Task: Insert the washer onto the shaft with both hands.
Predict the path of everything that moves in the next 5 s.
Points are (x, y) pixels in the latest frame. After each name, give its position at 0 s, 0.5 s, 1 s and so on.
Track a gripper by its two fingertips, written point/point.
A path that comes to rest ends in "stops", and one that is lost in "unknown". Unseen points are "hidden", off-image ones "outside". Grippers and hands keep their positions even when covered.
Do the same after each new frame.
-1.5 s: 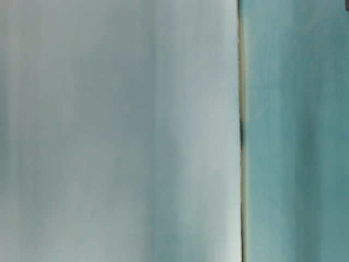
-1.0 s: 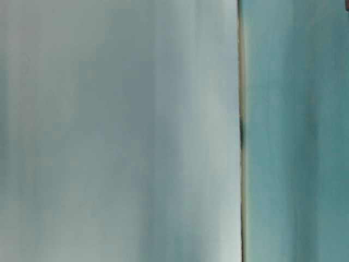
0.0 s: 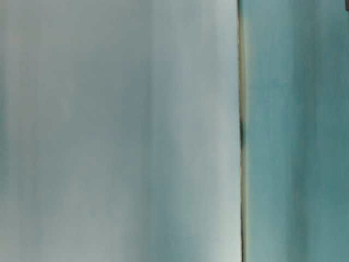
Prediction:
left gripper: outside outside outside (306, 238)/(287, 226) (324, 237)/(304, 222) (342, 235)/(320, 218) (348, 232)/(333, 215) (348, 228)/(344, 214) (348, 227)/(348, 213) stops
right gripper: outside outside outside (311, 0)/(287, 11) (327, 0)/(304, 14) (342, 0)/(322, 18) (348, 0)/(333, 17) (348, 0)/(341, 14) (348, 0)/(345, 12) (348, 0)/(347, 11) (348, 0)/(348, 10)

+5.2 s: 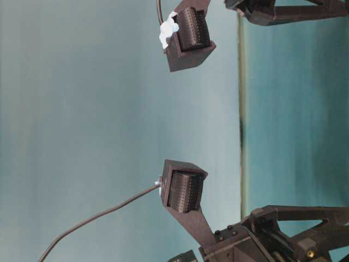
dark threaded metal shaft: hidden hidden hidden hidden (348, 15) (348, 13) (348, 10) (313, 41) (288, 54) (300, 62) (305, 80)
silver ring washer: hidden hidden hidden hidden hidden hidden hidden (307, 203) (265, 182) (264, 172) (263, 152)
left gripper: (348, 225)/(348, 213) (348, 223)/(348, 214) (348, 221)/(348, 215) (348, 221)/(348, 216) (348, 221)/(348, 216) (348, 222)/(348, 216) (348, 223)/(348, 218) (315, 207)/(304, 200) (271, 183)/(262, 179) (270, 172)/(262, 169) (269, 151)/(260, 150)
right gripper: (348, 0)/(348, 10) (348, 0)/(348, 8) (348, 0)/(348, 7) (348, 1)/(348, 7) (348, 3)/(348, 9) (348, 2)/(348, 8) (348, 0)/(348, 5) (326, 23)/(316, 26) (302, 41)/(293, 41) (316, 51)/(305, 51) (322, 70)/(312, 69)

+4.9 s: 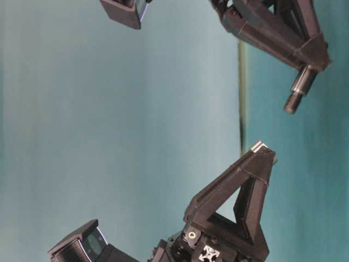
dark threaded metal shaft: (306, 77) (297, 90) (288, 103) (284, 110) (286, 108) (291, 102) (292, 102) (293, 107) (294, 107) (288, 102) (281, 108)
silver ring washer: (263, 153) (262, 151) (260, 148) (263, 141) (271, 127) (272, 117) (274, 117) (284, 126) (283, 125) (265, 111) (262, 114)
left gripper: (269, 151)/(261, 151) (267, 148)/(259, 148) (266, 144)/(258, 146) (269, 137)/(261, 139) (278, 123)/(269, 125) (278, 111)/(270, 115) (282, 111)/(272, 114) (293, 120)/(282, 123) (293, 118)/(281, 123) (274, 102)/(263, 108) (270, 105)/(260, 111)
right gripper: (324, 67)/(314, 66) (314, 81)/(304, 80) (304, 95)/(295, 93) (300, 104)/(291, 101) (302, 103)/(293, 101) (309, 100)/(299, 98) (309, 100)/(300, 98) (308, 101)/(298, 99) (309, 101)/(299, 100) (306, 103)/(296, 100) (296, 109)/(286, 105)

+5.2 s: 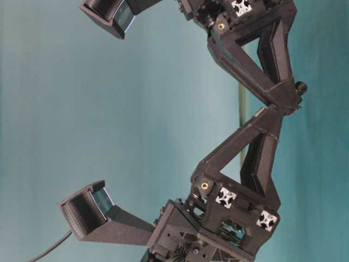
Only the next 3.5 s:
dark threaded metal shaft: (280, 111) (282, 111) (284, 110) (286, 108) (288, 105) (296, 93) (301, 84) (303, 82)
silver ring washer: (267, 119) (269, 117) (277, 114) (282, 111) (284, 109) (293, 97) (298, 89) (300, 86)
left gripper: (275, 111)/(266, 116) (279, 108)/(268, 114) (288, 105)/(276, 111) (297, 105)/(282, 110) (302, 116)/(281, 120) (300, 145)/(279, 147) (298, 160)/(276, 159) (297, 163)/(275, 161)
right gripper: (294, 110)/(285, 106) (296, 109)/(287, 105) (299, 105)/(290, 101) (302, 101)/(292, 98) (303, 99)/(293, 96) (311, 88)/(301, 85) (316, 80)/(307, 77) (319, 78)/(309, 75)

